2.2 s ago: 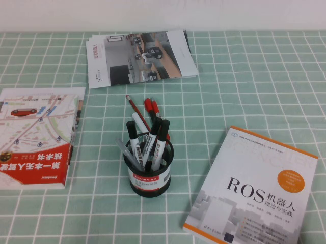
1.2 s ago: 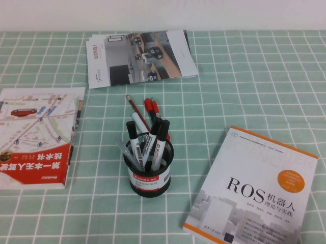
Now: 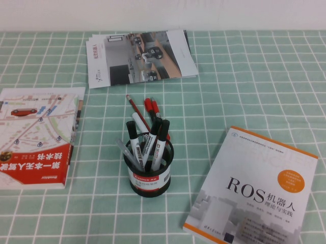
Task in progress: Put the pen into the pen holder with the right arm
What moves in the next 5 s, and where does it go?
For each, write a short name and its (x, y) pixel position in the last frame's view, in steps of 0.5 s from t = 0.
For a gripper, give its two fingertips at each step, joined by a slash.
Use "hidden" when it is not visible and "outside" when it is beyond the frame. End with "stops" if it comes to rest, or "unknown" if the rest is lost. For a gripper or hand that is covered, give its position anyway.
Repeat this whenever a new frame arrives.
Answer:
red pen with silver tip: (161, 119) (161, 119) (161, 119) (161, 119) (161, 119) (161, 119) (163, 120) (168, 121) (176, 105) (184, 79) (173, 88)
black robot gripper: outside (301, 114)/(317, 94) (248, 113)/(264, 99) (195, 111)/(211, 104) (153, 112)/(169, 110) (156, 118)/(170, 115) (157, 119)/(169, 115) (162, 119)/(170, 115) (171, 104)/(178, 101) (176, 85)/(183, 75) (163, 103)/(166, 81)

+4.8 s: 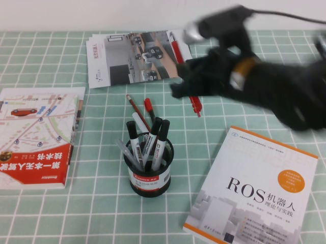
red pen with silver tip: (186, 75) (154, 106) (135, 135) (132, 155) (139, 166) stops
black robot gripper: (172, 91)/(178, 69) (149, 119)/(149, 99) (128, 135)/(133, 122) (122, 139)/(129, 127) (136, 135)/(146, 124) (216, 158)/(222, 149) outside outside outside outside outside

